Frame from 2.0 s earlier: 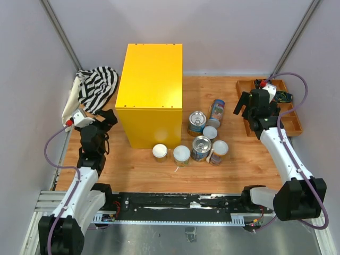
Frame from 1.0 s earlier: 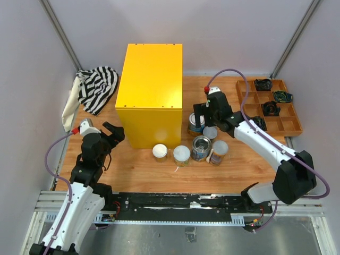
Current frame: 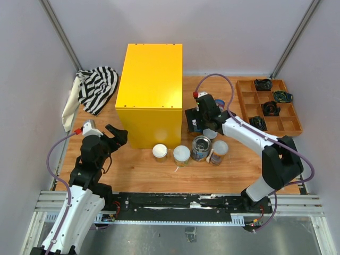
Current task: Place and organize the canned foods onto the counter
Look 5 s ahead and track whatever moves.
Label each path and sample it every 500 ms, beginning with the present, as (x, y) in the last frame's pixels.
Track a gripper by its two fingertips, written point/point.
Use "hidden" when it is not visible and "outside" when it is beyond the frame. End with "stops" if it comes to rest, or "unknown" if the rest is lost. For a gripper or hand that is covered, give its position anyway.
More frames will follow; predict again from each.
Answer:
blue soup can with noodle label: (197, 124) (196, 124) (195, 123) (196, 125) (199, 117) (204, 99) (207, 77) (183, 76) (168, 80) (162, 78) (157, 75)
robot's right gripper: (190, 127)/(208, 122) (188, 124)/(205, 120) (186, 121)/(201, 116) (189, 125)/(203, 119) (193, 118)/(208, 112) (198, 94)/(216, 88) (200, 70)/(221, 62) (173, 73)/(191, 60) (154, 80)/(171, 65) (146, 74)/(163, 60) (140, 71)/(159, 56)

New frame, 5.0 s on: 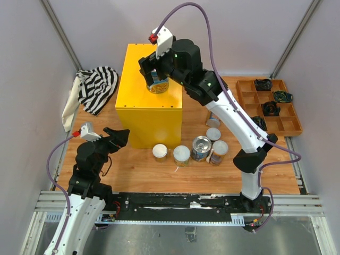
blue soup can with noodle label: (157, 75) (157, 74) (156, 74) (156, 74) (152, 71) (145, 65) (142, 62) (142, 61) (144, 55) (146, 50) (147, 47)
robot's left gripper: (116, 136)/(128, 129) (117, 135)/(129, 129) (117, 135)/(129, 128) (118, 135)/(129, 128) (118, 135)/(129, 128) (118, 134)/(129, 128) (119, 133)/(130, 127) (120, 130)/(131, 125) (122, 129)/(134, 123) (125, 124)/(137, 119) (125, 123)/(137, 118)
robot's right gripper: (140, 71)/(159, 56) (141, 67)/(160, 52) (154, 65)/(175, 49) (166, 76)/(169, 74) (160, 80)/(161, 79) (152, 77)/(154, 76) (149, 78)/(154, 76) (142, 76)/(146, 74) (134, 77)/(138, 75) (142, 70)/(145, 67) (151, 72)/(157, 68)

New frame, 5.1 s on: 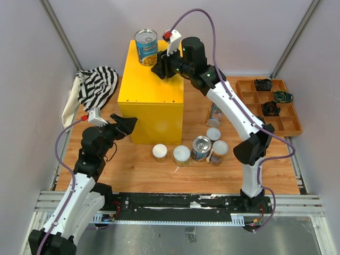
blue soup can with noodle label: (147, 47) (144, 46) (142, 41) stops
robot's left gripper: (124, 123)/(136, 118) (120, 123)/(131, 117) (119, 125)/(131, 119) (119, 125)/(131, 118) (119, 123)/(130, 117) (118, 129)/(127, 123) (120, 137)/(128, 130) (122, 135)/(131, 127) (123, 132)/(132, 124) stops
robot's right gripper: (152, 69)/(158, 65) (150, 62)/(157, 58) (150, 56)/(158, 52) (157, 62)/(169, 56) (189, 90)/(208, 80) (203, 120)/(221, 115) (209, 136)/(229, 133) (203, 138)/(222, 132) (197, 141)/(214, 134) (194, 144)/(210, 136) (194, 147)/(210, 138)

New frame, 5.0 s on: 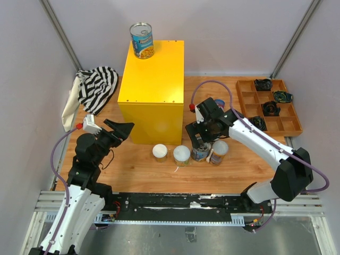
blue can with silver lid: (201, 149) (201, 149) (201, 149) (204, 150) (205, 133) (206, 109) (198, 93) (193, 91) (183, 88) (175, 86) (170, 84)
robot's left gripper: (125, 130)/(133, 123) (125, 130)/(133, 123) (125, 131)/(134, 124) (124, 133)/(133, 126) (123, 134)/(131, 127) (122, 134)/(131, 128) (123, 134)/(131, 128) (123, 134)/(131, 128) (123, 134)/(132, 128) (124, 131)/(133, 126) (124, 116)/(133, 116)
robot's right gripper: (194, 147)/(210, 138) (194, 150)/(210, 142) (194, 150)/(208, 143) (198, 150)/(213, 143) (198, 135)/(214, 128) (202, 108)/(221, 100) (193, 94)/(212, 84) (188, 94)/(207, 82) (180, 90)/(198, 78) (170, 88)/(188, 76) (165, 87)/(183, 75)

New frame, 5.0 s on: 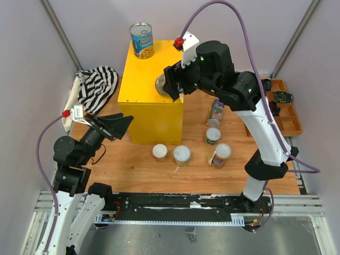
blue can with silver lid: (169, 84) (167, 84) (164, 80) (160, 77) (161, 76) stops
robot's left gripper: (123, 114)/(133, 115) (122, 88)/(135, 95) (149, 83)/(162, 92) (147, 80)/(162, 89) (151, 77)/(170, 88) (151, 74)/(174, 85) (152, 70)/(176, 79) stops
robot's right gripper: (165, 87)/(183, 75) (163, 87)/(180, 74) (158, 84)/(176, 72) (154, 81)/(171, 69) (156, 78)/(174, 68) (156, 77)/(174, 68) (156, 76)/(174, 68) (155, 76)/(174, 68) stops

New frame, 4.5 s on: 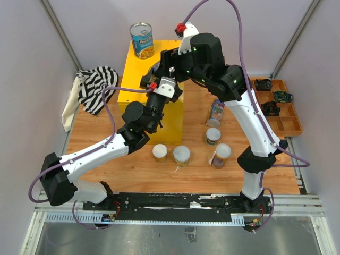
blue can with silver lid: (162, 73) (163, 74) (164, 74) (166, 75) (167, 71) (170, 67) (173, 61) (174, 52) (170, 46) (171, 41) (171, 38)
robot's left gripper: (154, 69)/(176, 77) (153, 69)/(175, 78) (153, 69)/(175, 78) (154, 73)/(176, 80) (155, 72)/(176, 79) (159, 66)/(179, 71) (163, 62)/(182, 64) (162, 54)/(181, 54) (159, 47)/(177, 45) (161, 42)/(179, 41) (160, 41)/(178, 39)
robot's right gripper: (156, 74)/(175, 67) (155, 73)/(174, 67) (155, 73)/(174, 67) (154, 71)/(175, 64) (162, 65)/(183, 58) (178, 67)/(200, 60) (190, 74)/(212, 68) (201, 77)/(223, 72) stops

